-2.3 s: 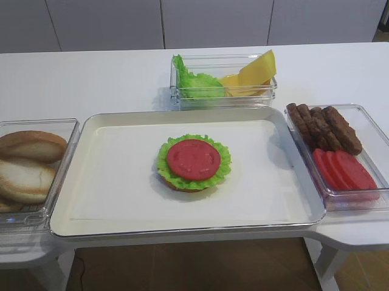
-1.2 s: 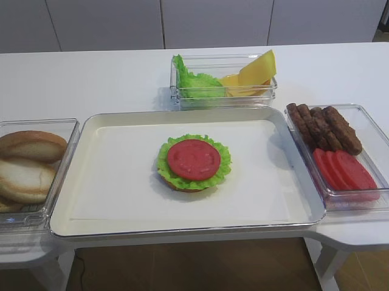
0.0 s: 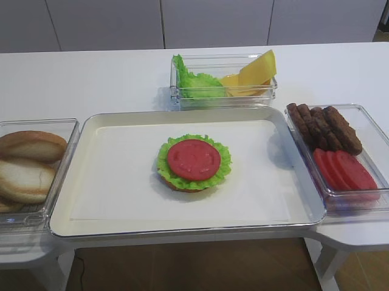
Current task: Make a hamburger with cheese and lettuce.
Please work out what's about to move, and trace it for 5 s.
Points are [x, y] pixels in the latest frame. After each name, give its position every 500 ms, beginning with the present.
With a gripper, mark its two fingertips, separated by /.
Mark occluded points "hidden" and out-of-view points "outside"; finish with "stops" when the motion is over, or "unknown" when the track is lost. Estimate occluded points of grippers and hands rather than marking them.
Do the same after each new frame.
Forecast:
robot's right gripper: outside outside [298, 50]/[325, 43] [278, 96]/[299, 88] [282, 108]/[302, 99] [282, 120]/[299, 110] [289, 116]/[295, 113] [289, 116]/[294, 113] [292, 104]/[296, 102] [293, 99]/[297, 98] [289, 101]/[298, 98]

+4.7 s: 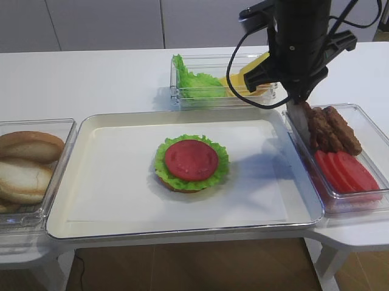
brown meat patty: [301, 122] [301, 126] [301, 127] [301, 127] [302, 128] [301, 113] [316, 76] [308, 67] [249, 98] [225, 114] [211, 125]
robot's right gripper: [293, 99]/[298, 97] [288, 102]/[298, 98] [276, 109]/[302, 98] [278, 119]/[295, 111] [286, 115]/[293, 112] [291, 97]/[298, 95] [307, 59]/[315, 56] [306, 44]/[315, 41] [239, 82]/[246, 78] [205, 111]/[211, 106] [197, 113]/[203, 109]

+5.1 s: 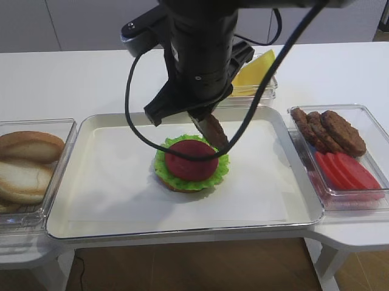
brown meat patty: [208, 127] [208, 133] [205, 131] [208, 135] [210, 139] [210, 137] [206, 124] [201, 131] [202, 132] [202, 134] [200, 137]
robot's right gripper: [196, 116]/[202, 111] [195, 120]/[201, 116] [192, 119]/[198, 115] [192, 119]/[198, 115] [197, 129]/[203, 124] [199, 126]/[205, 122] [194, 110]/[199, 106] [189, 118]/[194, 114] [189, 124]/[194, 119] [189, 123]/[196, 117] [185, 130]/[194, 123]

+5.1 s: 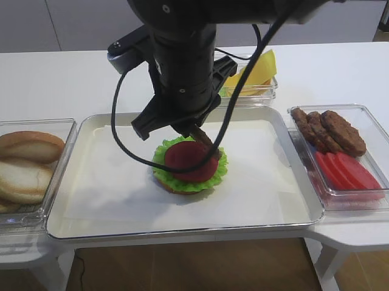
brown meat patty: [199, 138] [188, 145] [184, 161] stops
robot's right gripper: [183, 132]/[194, 123] [166, 143]/[191, 125] [165, 142]/[193, 122] [262, 67]/[290, 63] [366, 52]/outside outside outside stops

